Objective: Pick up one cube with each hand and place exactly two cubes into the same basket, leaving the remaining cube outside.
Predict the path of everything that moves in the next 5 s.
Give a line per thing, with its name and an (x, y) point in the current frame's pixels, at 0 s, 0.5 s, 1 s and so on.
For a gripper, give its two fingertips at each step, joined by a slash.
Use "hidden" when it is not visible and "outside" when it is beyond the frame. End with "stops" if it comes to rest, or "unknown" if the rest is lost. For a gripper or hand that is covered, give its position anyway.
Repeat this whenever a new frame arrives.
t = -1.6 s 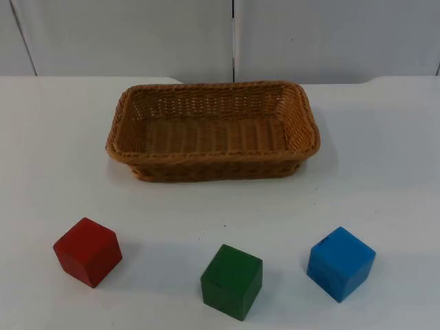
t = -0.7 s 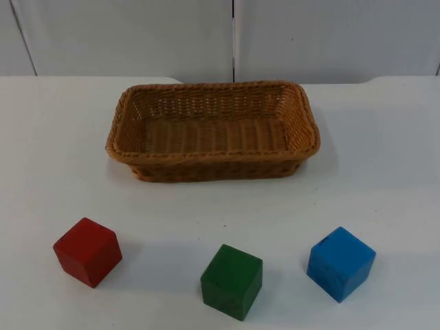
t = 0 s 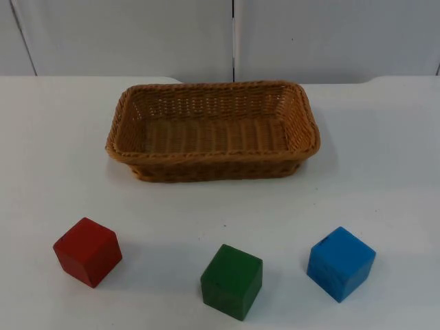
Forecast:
robot's left gripper: outside outside outside outside outside/(37, 133) outside/(48, 156) (1, 168)/(61, 178) (33, 198)/(88, 213) (38, 216)/(91, 231) (36, 223)/(88, 241) (43, 233)/(94, 250)
robot's right gripper: outside outside outside outside outside (366, 139)/(413, 102) (297, 234)/(331, 172) (275, 260)/(309, 202) (258, 266)/(292, 210) (245, 299)/(277, 240) (238, 304)/(271, 246)

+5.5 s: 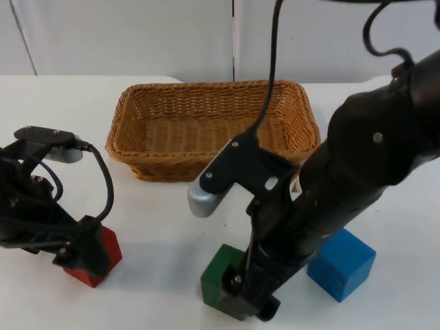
red cube: (88, 252) (88, 251) (84, 248) (77, 208) (73, 145) (72, 131) (73, 122) (80, 60) (103, 46) (137, 71) (154, 98)
green cube: (232, 281) (232, 281) (234, 273) (229, 213) (218, 131) (223, 103) (236, 74) (272, 30) (263, 24) (247, 49) (240, 77)
robot's left gripper: (48, 250)/(98, 266) (54, 236)/(104, 251) (58, 236)/(101, 249) (72, 213)/(100, 221) (56, 126)/(87, 135) (55, 124)/(86, 133) (57, 118)/(89, 124) (70, 51)/(103, 54) (85, 39)/(115, 40) (129, 64)/(156, 66) (155, 92)/(178, 94)
robot's right gripper: (232, 297)/(265, 240) (233, 310)/(265, 254) (241, 296)/(259, 265) (234, 243)/(254, 212) (230, 148)/(255, 117) (230, 146)/(254, 116) (229, 113)/(255, 85) (285, 57)/(315, 39) (258, 59)/(286, 43) (252, 71)/(277, 58) (234, 106)/(257, 94)

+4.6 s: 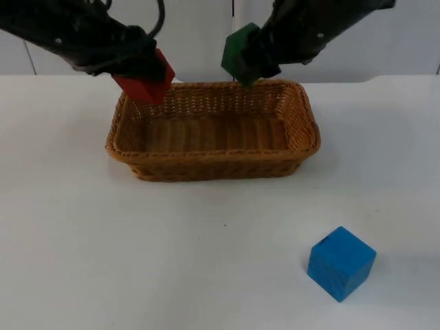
red cube: (144, 76) (156, 103) (168, 131) (172, 131) (175, 131) stops
green cube: (244, 54) (239, 83) (234, 111) (233, 116) (233, 121) (233, 124) stops
robot's left gripper: (137, 73)/(162, 75) (158, 100)/(181, 102) (160, 124)/(183, 126) (159, 121)/(188, 122) (160, 87)/(196, 89) outside outside outside outside outside outside/(41, 15)
robot's right gripper: (245, 75)/(269, 62) (234, 113)/(256, 101) (233, 130)/(255, 118) (229, 135)/(259, 118) (229, 70)/(264, 53) outside outside outside outside (351, 6)/outside outside

